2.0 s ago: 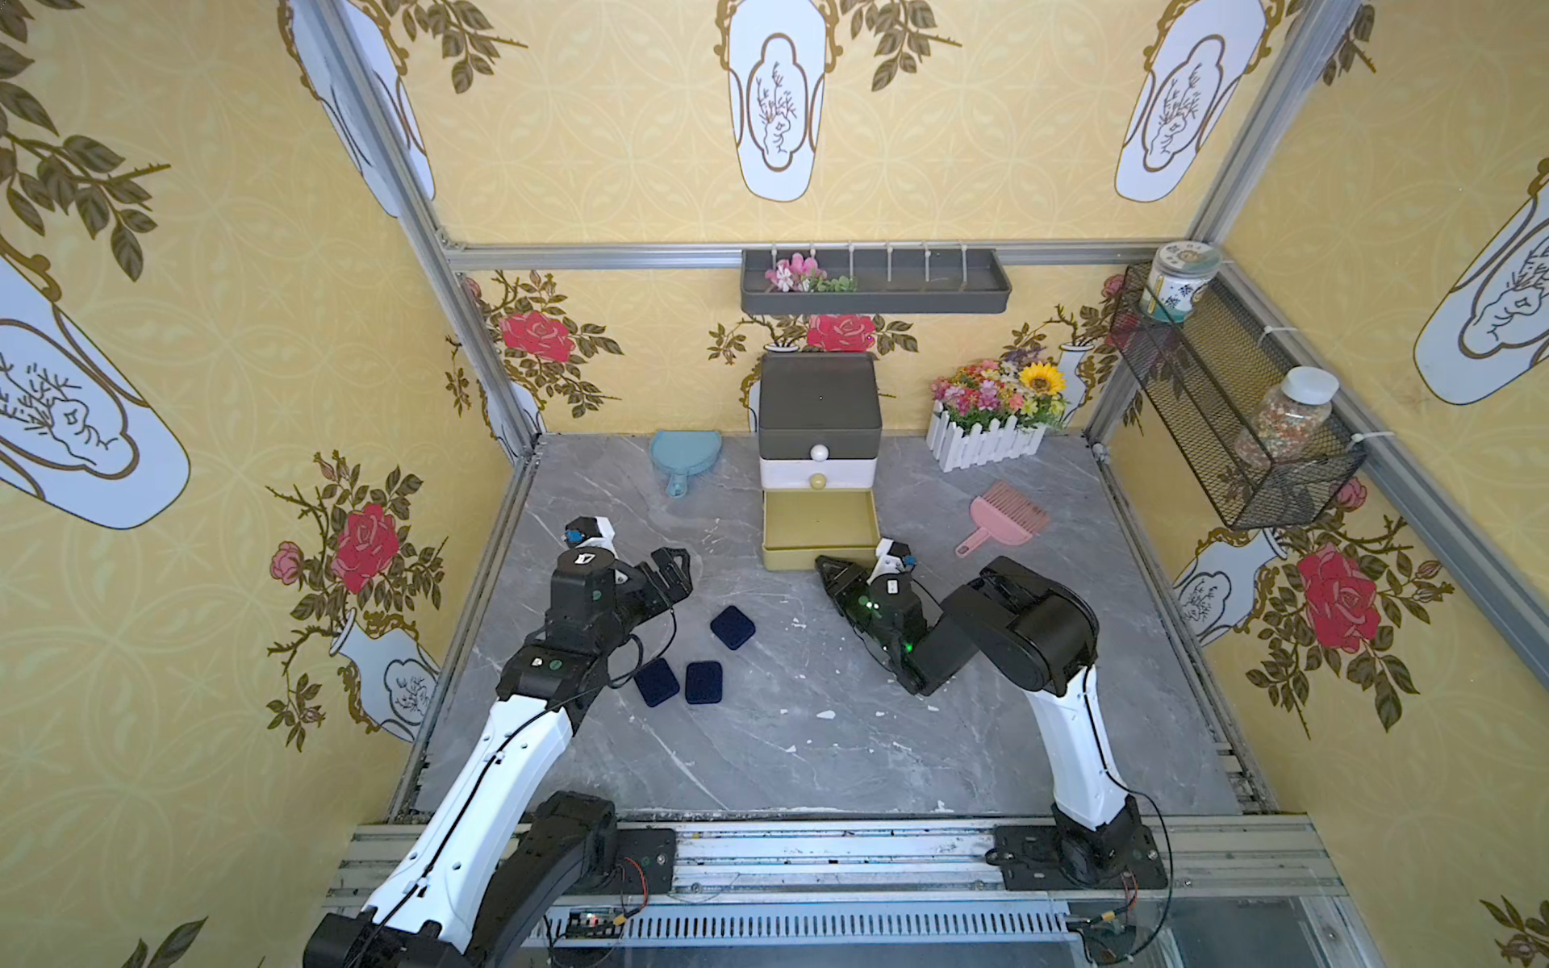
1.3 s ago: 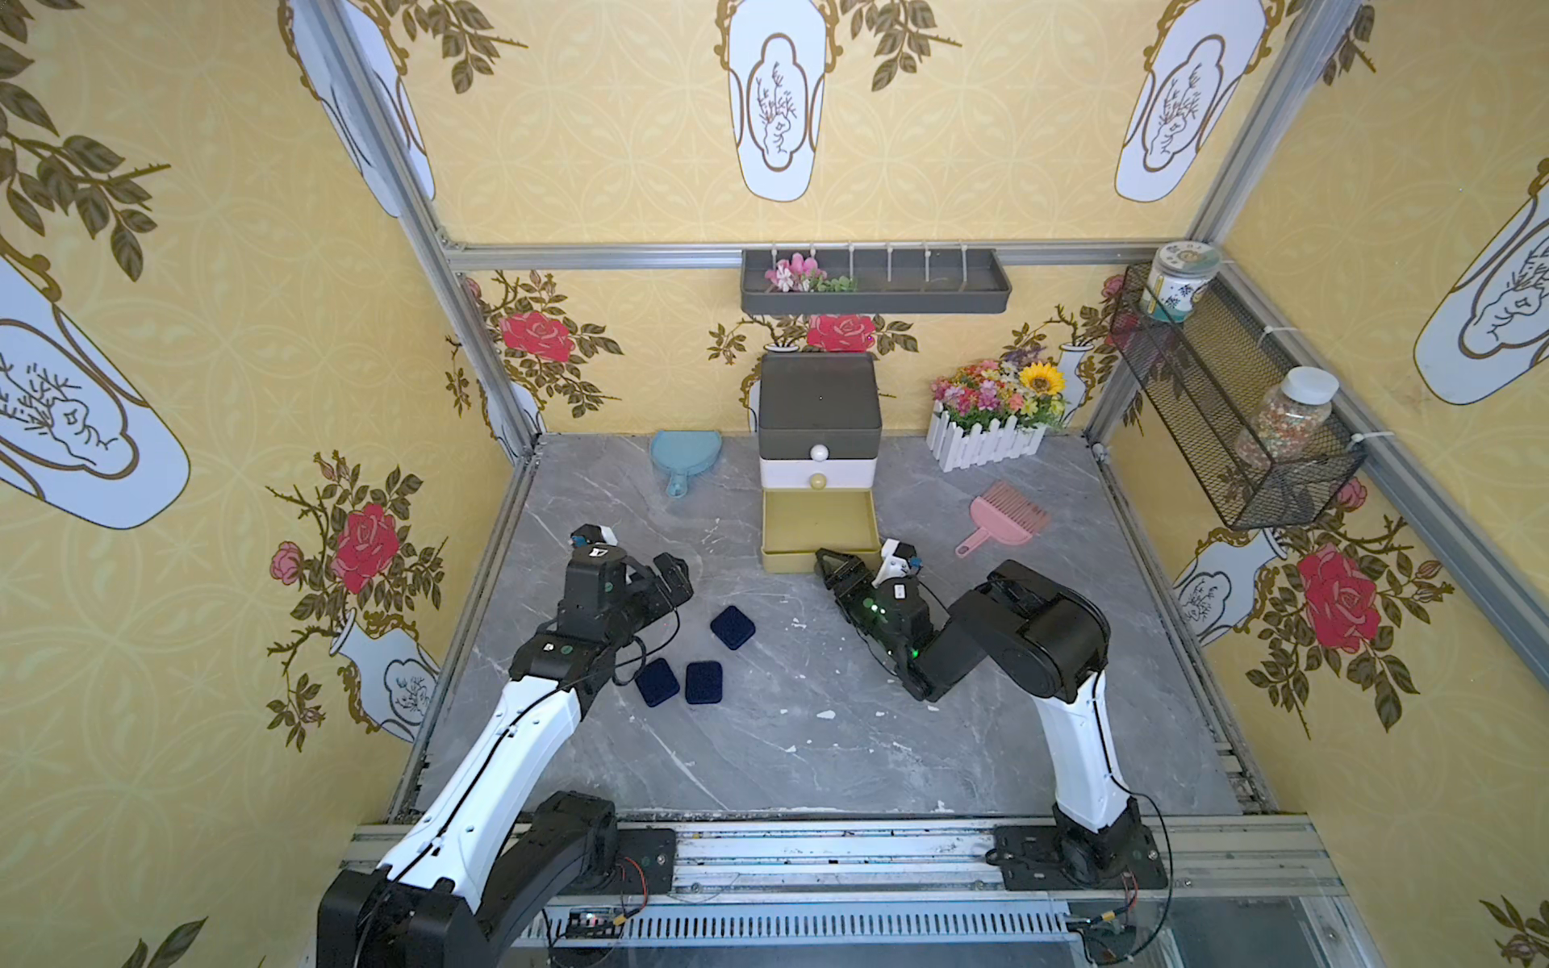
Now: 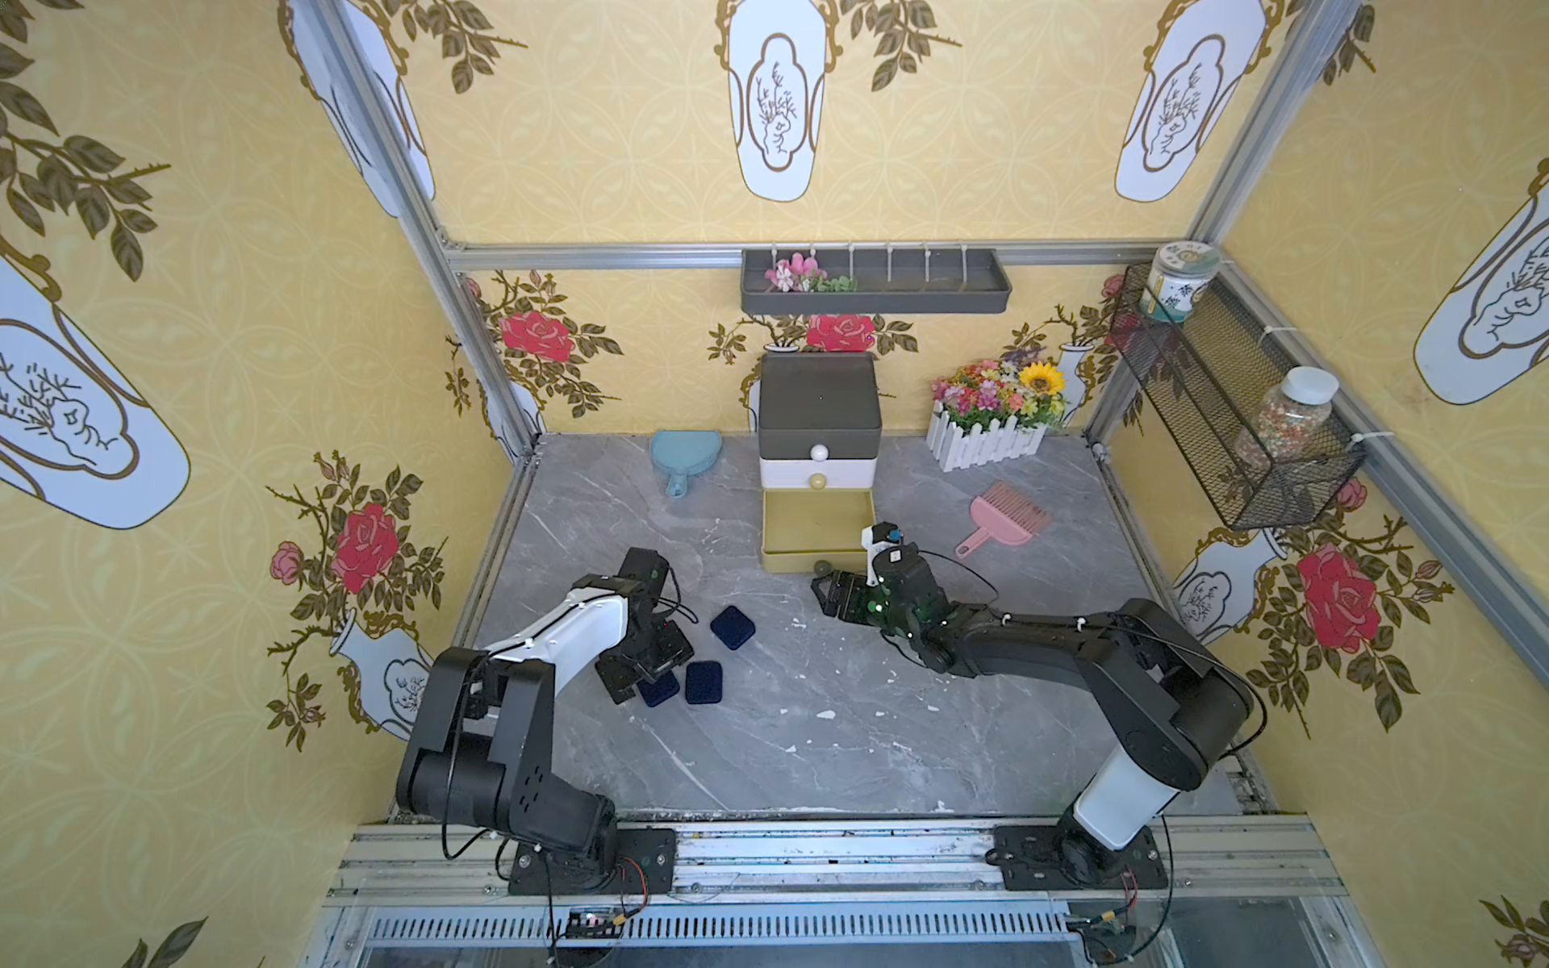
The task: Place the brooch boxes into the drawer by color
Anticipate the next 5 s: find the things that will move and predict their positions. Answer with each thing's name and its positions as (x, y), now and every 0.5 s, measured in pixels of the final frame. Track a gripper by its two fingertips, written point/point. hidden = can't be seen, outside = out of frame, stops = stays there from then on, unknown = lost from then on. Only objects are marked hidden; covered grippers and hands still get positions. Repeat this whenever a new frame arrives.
dark blue brooch box: (656, 682) (663, 667) (687, 616) (721, 575) (728, 575) (728, 578) (769, 547) (797, 524) stops
robot's left gripper: (634, 693)/(679, 663) (642, 687)/(673, 667) (675, 600)/(704, 579) (708, 576)/(735, 555) (712, 575)/(739, 555) (707, 578)/(744, 552) (654, 562)/(704, 525) (649, 588)/(699, 552) stops
robot's right gripper: (814, 584)/(850, 591) (817, 584)/(853, 592) (802, 588)/(835, 589) (742, 590)/(766, 584) (724, 588)/(745, 584) (724, 579)/(734, 577) (770, 559)/(781, 560) (799, 527)/(810, 530) (782, 528)/(793, 530) (774, 519)/(795, 525) (785, 516)/(800, 518)

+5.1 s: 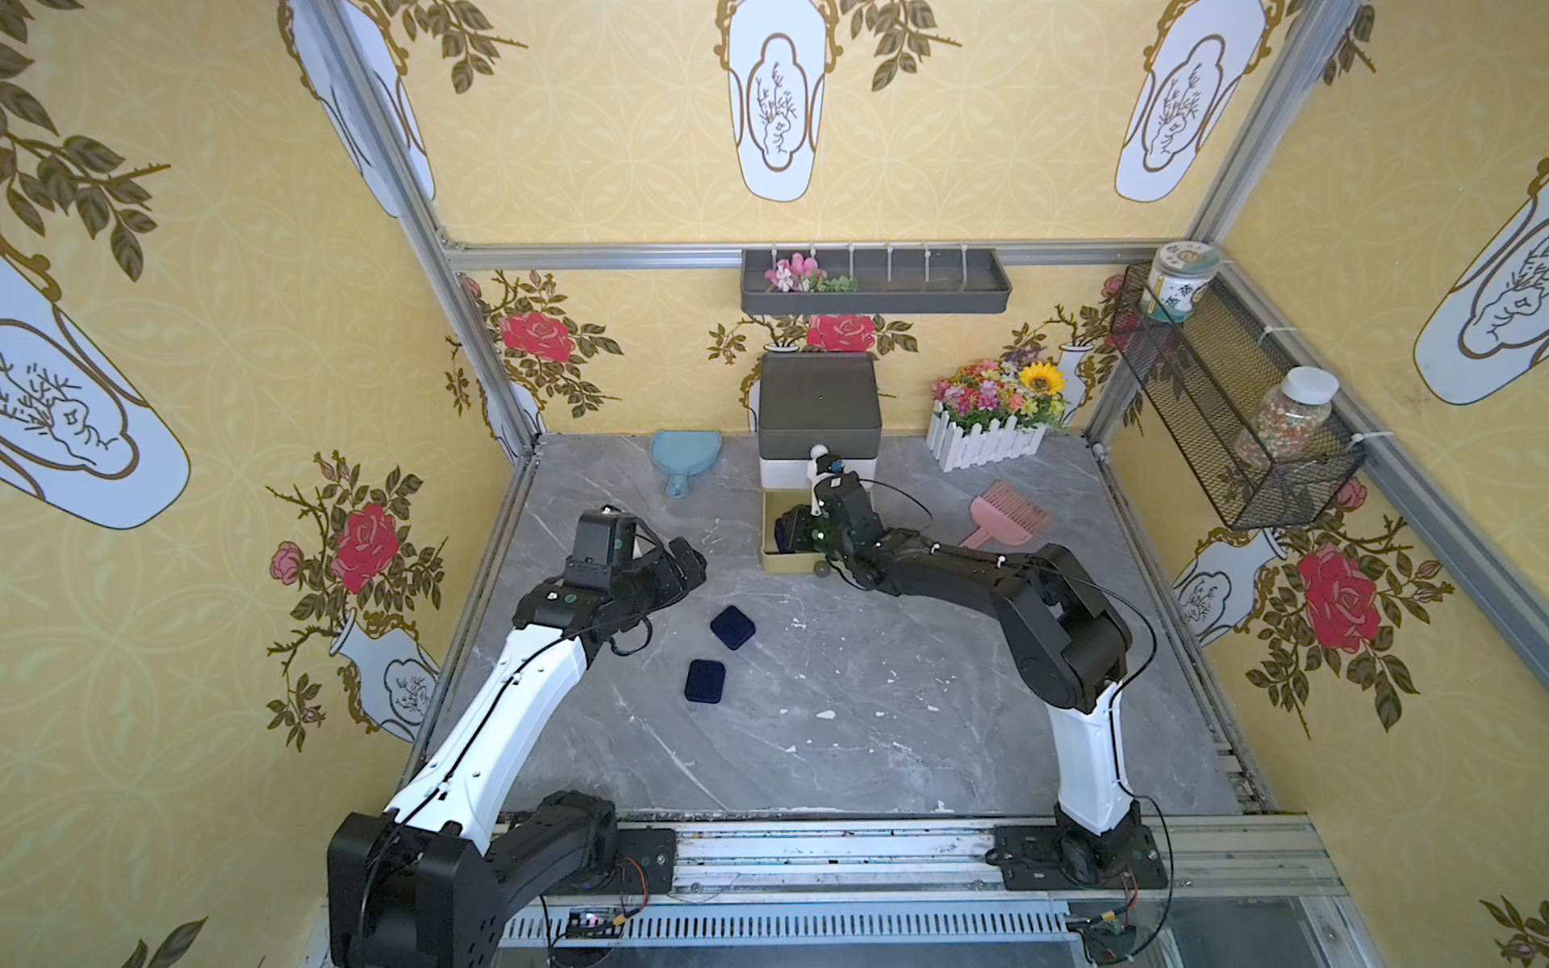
dark blue brooch box: (704, 682) (704, 682) (704, 682) (704, 682) (704, 682) (704, 682) (704, 682) (704, 682) (729, 638) (755, 588) (756, 577)
robot's left gripper: (653, 594)/(703, 561) (653, 590)/(703, 558) (653, 592)/(704, 560) (655, 615)/(707, 584) (673, 657)/(731, 638) (678, 676)/(732, 661) (683, 684)/(728, 673) (689, 675)/(725, 666) (709, 637)/(743, 625) (740, 583)/(770, 567) (741, 574)/(771, 558)
robot's right gripper: (783, 518)/(788, 518) (780, 529)/(781, 529) (804, 528)/(806, 528) (794, 514)/(825, 515) (833, 546)/(867, 548) (845, 558)/(880, 563) (844, 558)/(879, 564) (844, 558)/(878, 564) (834, 577)/(868, 580) (771, 608)/(790, 600) (753, 602)/(768, 595)

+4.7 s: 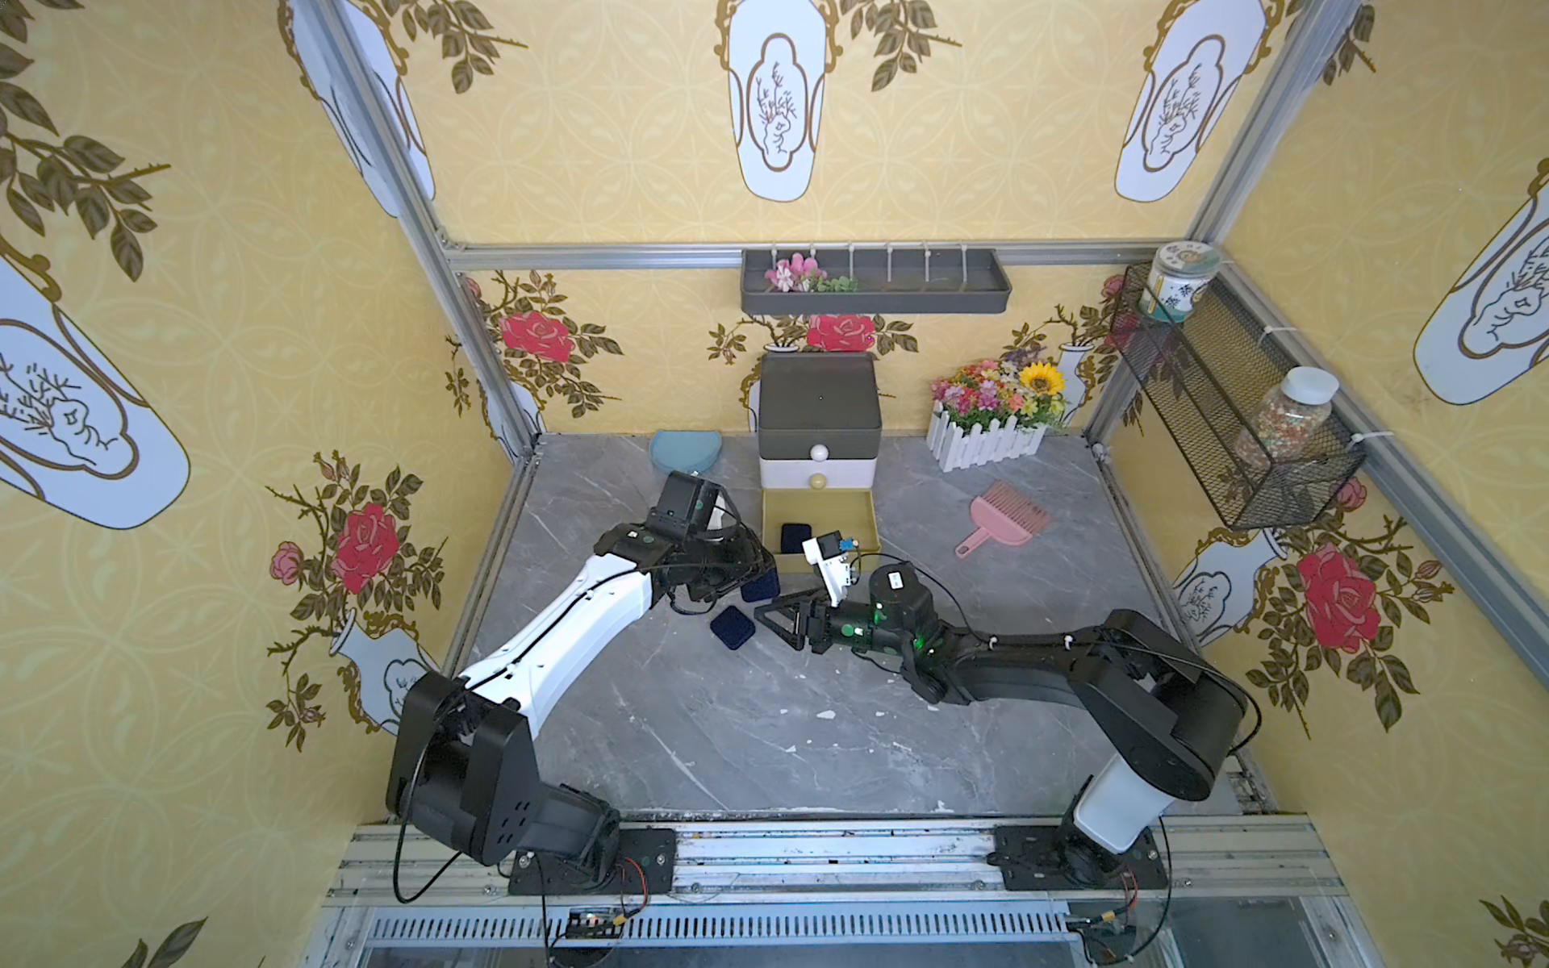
dark blue brooch box: (758, 581) (756, 575) (753, 579) (754, 584) (803, 551) (843, 517) (830, 526) stops
robot's left gripper: (744, 578)/(774, 563) (740, 573)/(770, 557) (737, 578)/(767, 563) (736, 579)/(769, 563) (695, 574)/(750, 548) (688, 607)/(744, 584) (692, 612)/(748, 588) (698, 609)/(752, 586) (700, 608)/(754, 585) (700, 611)/(754, 588) (700, 620)/(755, 597)
robot's right gripper: (757, 611)/(773, 602) (752, 600)/(770, 594) (755, 591)/(776, 584) (757, 591)/(764, 589) (813, 555)/(822, 555) (842, 521)/(852, 524) (826, 530)/(837, 532) (823, 526)/(851, 532) (816, 517)/(817, 517) (831, 527)/(833, 528) (831, 519)/(841, 519)

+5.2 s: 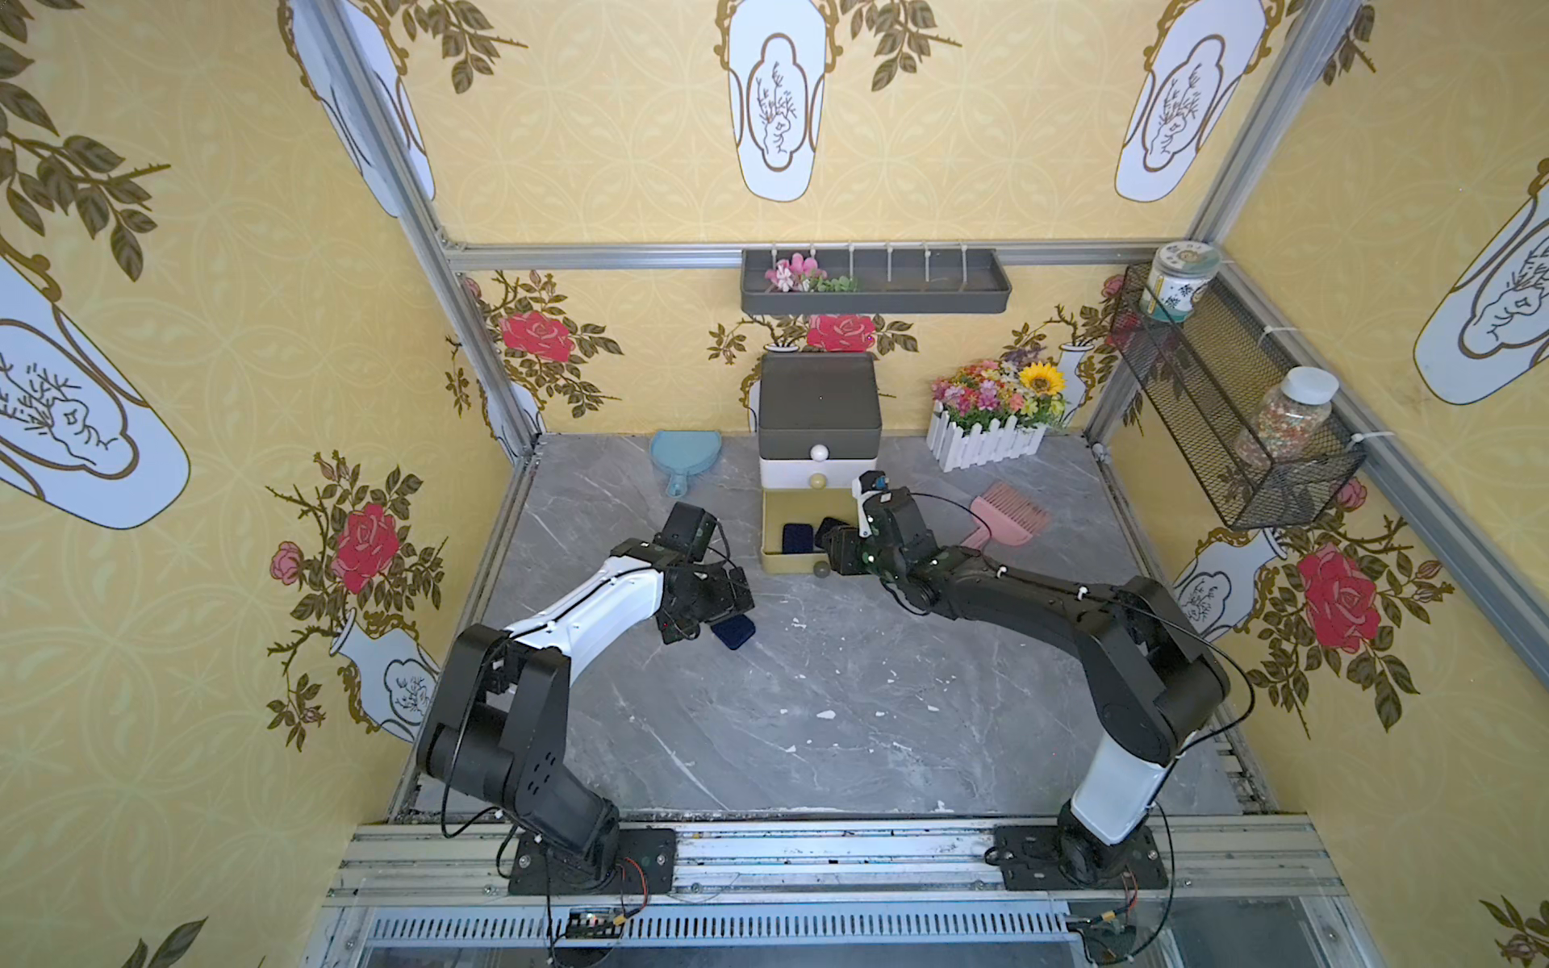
dark blue brooch box: (731, 627) (731, 627) (731, 627) (732, 626) (741, 605) (751, 584) (754, 581) (760, 575) (784, 544) (808, 513) (811, 509)
robot's left gripper: (696, 628)/(750, 605) (702, 632)/(755, 611) (709, 633)/(752, 617) (713, 633)/(748, 620) (723, 608)/(756, 594) (735, 584)/(766, 568) (740, 583)/(770, 567) (726, 584)/(777, 559) (670, 569)/(724, 539) (671, 575)/(725, 546) (671, 580)/(725, 552)
robot's right gripper: (823, 540)/(851, 539) (844, 595)/(876, 596) (848, 596)/(880, 597) (849, 594)/(881, 596) (833, 594)/(862, 595) (774, 598)/(792, 598) (752, 591)/(769, 590) (755, 586)/(762, 586) (813, 536)/(822, 540) (804, 515)/(813, 521) (810, 513)/(818, 521)

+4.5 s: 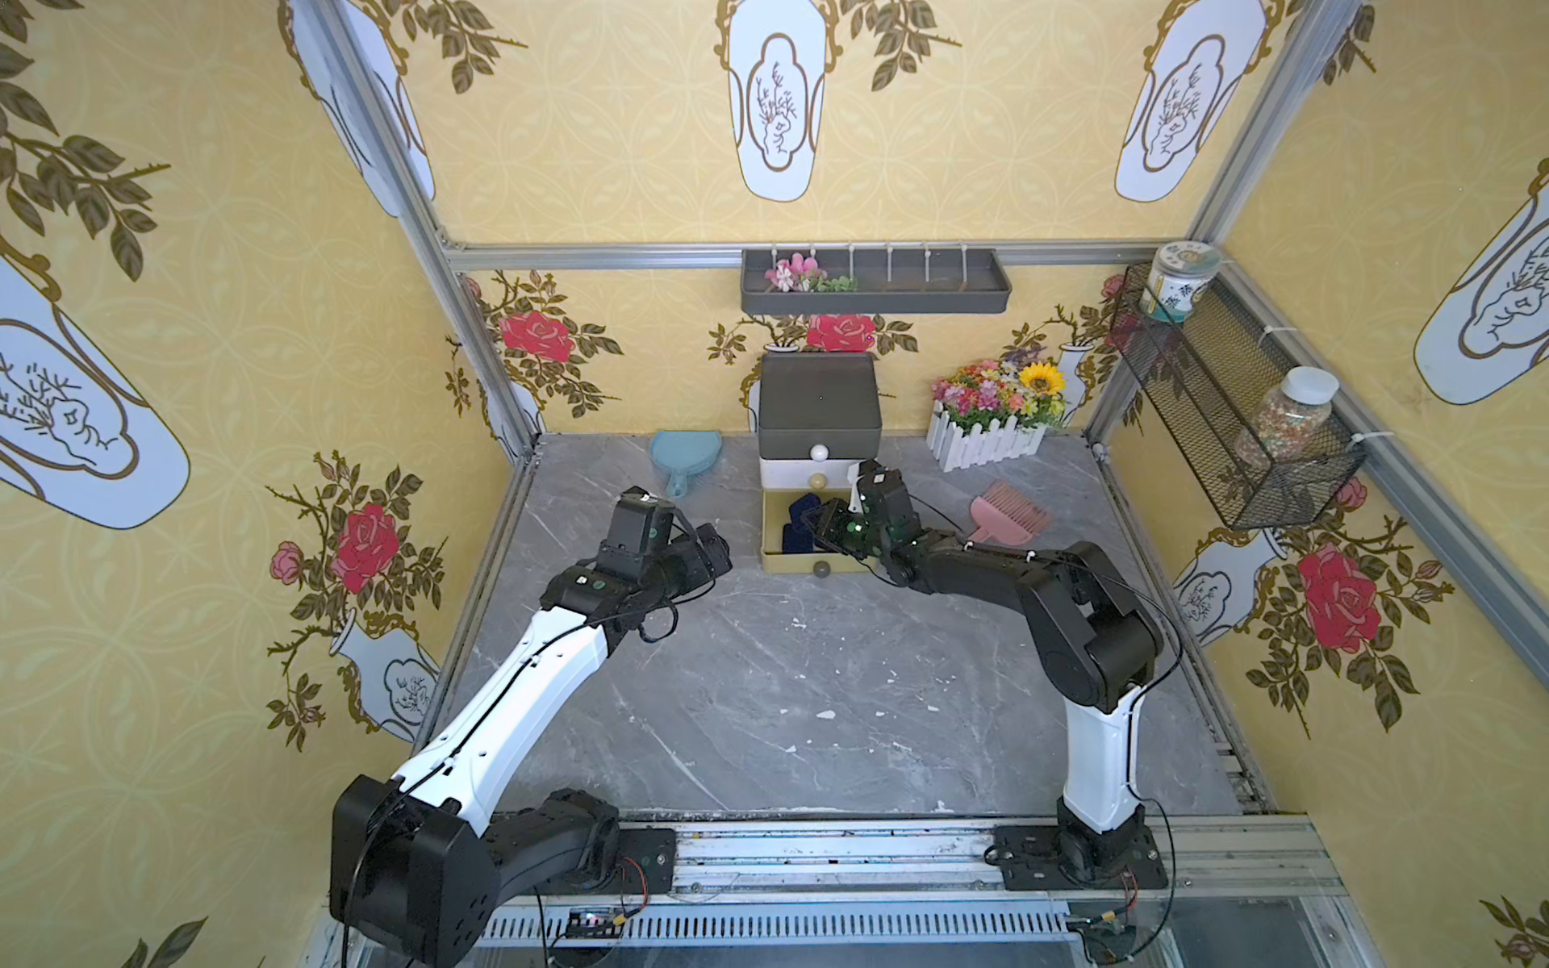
robot's right gripper: (804, 515)/(813, 521) (810, 513)/(818, 521) (812, 509)/(821, 518) (809, 493)/(831, 516) (835, 498)/(837, 499) (829, 488)/(830, 489) (832, 500)/(833, 501) (839, 515)/(841, 516) (832, 492)/(833, 493) (833, 505)/(834, 506) (839, 525)/(841, 526)

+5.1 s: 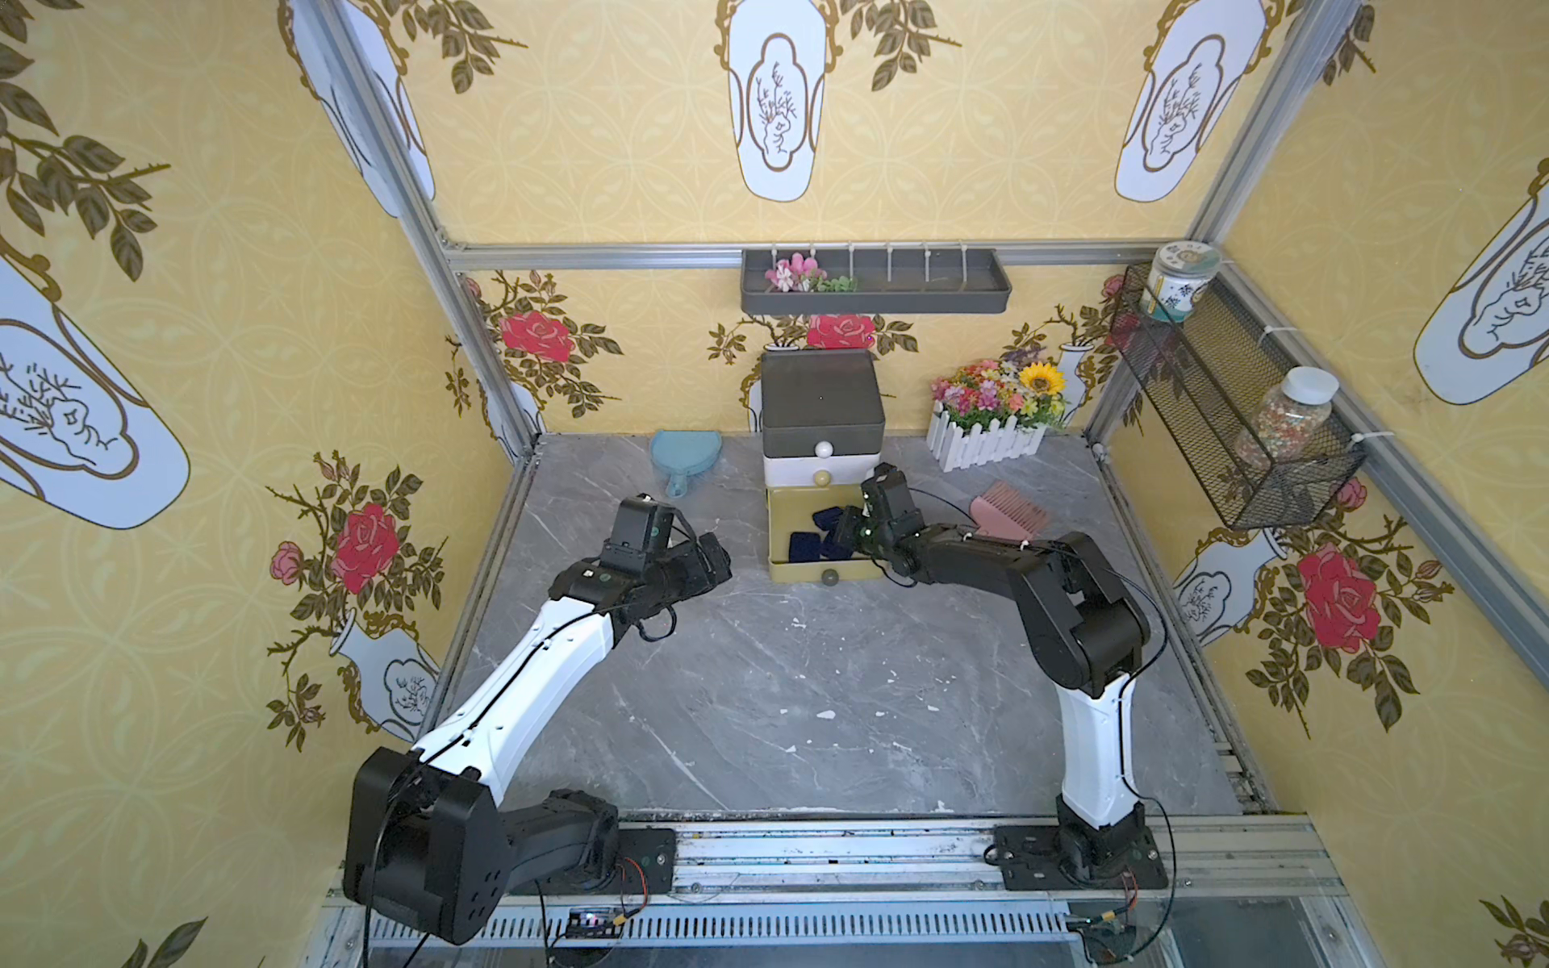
dark blue brooch box: (804, 547) (804, 547) (804, 547) (804, 547) (803, 547) (802, 544) (801, 542) (797, 530) (802, 524) (803, 514) (802, 504)
dark blue brooch box: (840, 542) (840, 542) (840, 542) (840, 542) (839, 542) (837, 540) (835, 538) (831, 527) (836, 521) (836, 513) (834, 503)
yellow drawer: (825, 535) (825, 535) (825, 535) (825, 535) (825, 534) (823, 532) (821, 530) (816, 522) (821, 518) (822, 511) (821, 502)
robot's right gripper: (839, 525)/(841, 526) (834, 513)/(836, 514) (829, 522)/(830, 522) (824, 511)/(827, 512) (826, 529)/(850, 534) (821, 584)/(847, 586) (819, 576)/(836, 577) (819, 560)/(829, 561) (824, 545)/(846, 546) (872, 558)/(874, 559) (855, 543)/(856, 543)

